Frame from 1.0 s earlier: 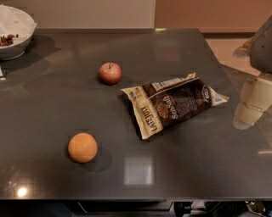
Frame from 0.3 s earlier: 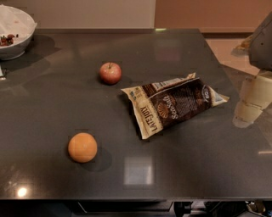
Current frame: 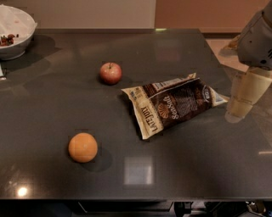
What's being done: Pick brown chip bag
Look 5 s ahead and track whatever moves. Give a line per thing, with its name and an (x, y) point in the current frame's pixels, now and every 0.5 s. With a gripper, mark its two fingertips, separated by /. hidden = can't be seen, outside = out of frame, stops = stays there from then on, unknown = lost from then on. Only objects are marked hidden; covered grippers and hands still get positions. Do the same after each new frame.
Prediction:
brown chip bag: (171, 104) (171, 104) (171, 104) (171, 104) (171, 105) (171, 105) (172, 105) (176, 101) (181, 96) (185, 85) (183, 75)
robot gripper: (221, 53)/(231, 121) (199, 53)/(212, 113) (179, 58)/(195, 113) (159, 65)/(179, 116) (150, 74)/(171, 120) (147, 83)/(167, 124) (150, 93)/(161, 122) (155, 97)/(159, 112) (159, 93)/(162, 102) (165, 84)/(168, 93) (168, 72)/(171, 81)

